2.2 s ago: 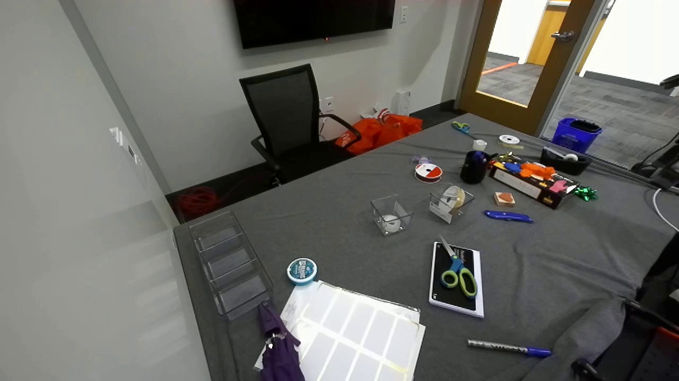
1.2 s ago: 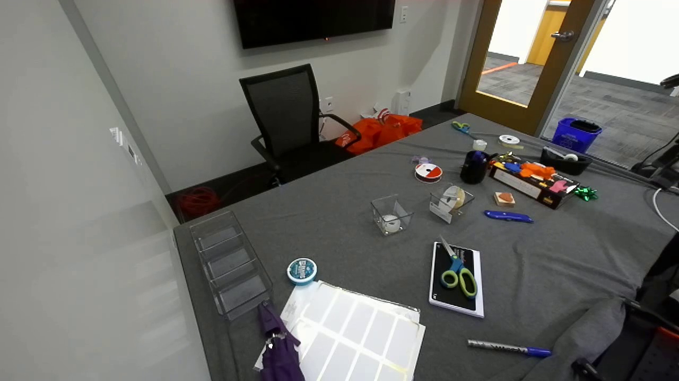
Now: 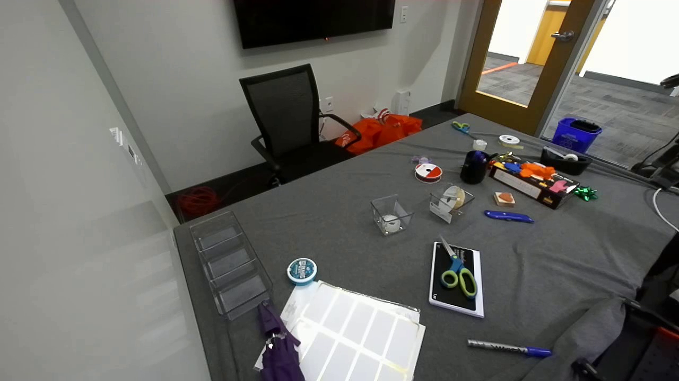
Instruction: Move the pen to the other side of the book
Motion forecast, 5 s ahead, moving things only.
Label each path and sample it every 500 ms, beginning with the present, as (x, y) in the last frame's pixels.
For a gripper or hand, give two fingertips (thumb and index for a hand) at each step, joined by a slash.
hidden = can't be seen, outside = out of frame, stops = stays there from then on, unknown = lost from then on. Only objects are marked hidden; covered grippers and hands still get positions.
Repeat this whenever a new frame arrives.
gripper: (657, 164)/(658, 180) (654, 167)/(654, 185) (654, 168)/(653, 185) (638, 168)/(634, 191) (598, 199)/(593, 229) (553, 219)/(548, 248) (526, 244)/(523, 272) (525, 249)/(522, 278) (534, 265)/(532, 296) (522, 294)/(515, 324) (519, 310)/(513, 340)

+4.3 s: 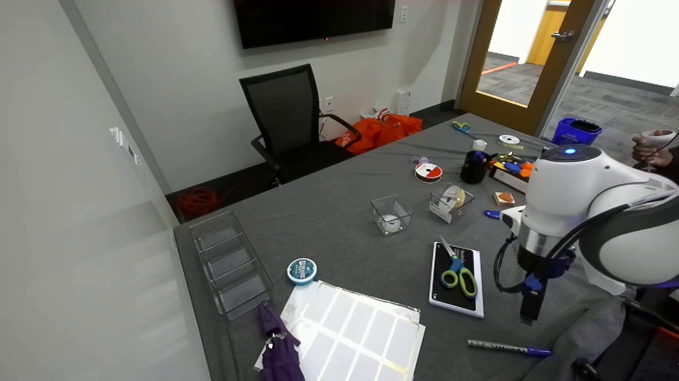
marker pen with blue cap: (509, 348) (509, 348) (509, 348) (509, 342) (509, 337) (509, 333) (503, 316) (487, 270) (461, 237) (434, 222) (416, 233)
human hand: (635, 139)/(655, 151) outside outside outside outside outside (669, 98)/(677, 110) (657, 91)/(643, 101) (631, 99)/(615, 107) (607, 116)/(595, 123) (603, 133)/(589, 139)
gripper: (529, 288)/(525, 319) (515, 305)/(507, 334) (521, 314)/(520, 348) (522, 326)/(523, 355) (524, 340)/(524, 349) (525, 339)/(525, 347) (519, 322)/(519, 330) (501, 281)/(499, 288) (478, 236)/(474, 239) (439, 230)/(432, 230) (422, 246)/(416, 245)

